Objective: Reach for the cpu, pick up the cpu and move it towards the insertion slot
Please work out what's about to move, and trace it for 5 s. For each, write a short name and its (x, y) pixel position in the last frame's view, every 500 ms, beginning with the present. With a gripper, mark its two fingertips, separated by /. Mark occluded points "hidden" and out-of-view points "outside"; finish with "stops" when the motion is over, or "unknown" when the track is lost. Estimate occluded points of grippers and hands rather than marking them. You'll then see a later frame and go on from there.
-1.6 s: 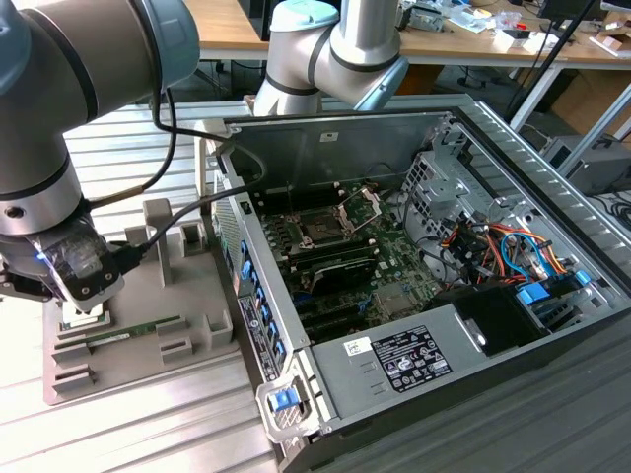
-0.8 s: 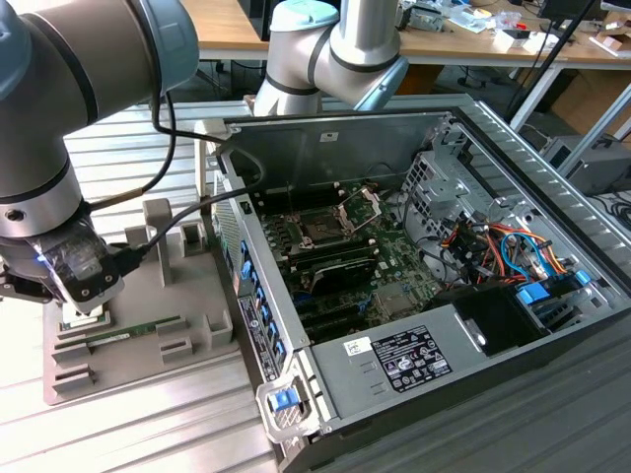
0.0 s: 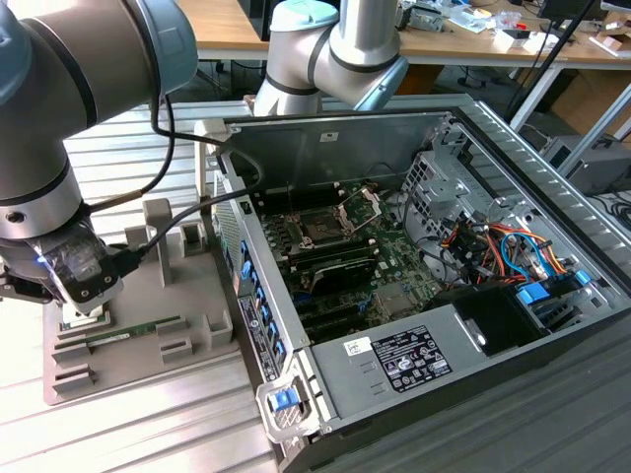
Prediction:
gripper: (82, 304)/(82, 304) (79, 303)/(78, 303) (78, 303)/(78, 303) (78, 304)/(78, 304) (79, 306)/(79, 306) (79, 308)/(79, 308) (79, 308)/(79, 308) (86, 307)/(73, 309) (101, 302)/(56, 312) stops

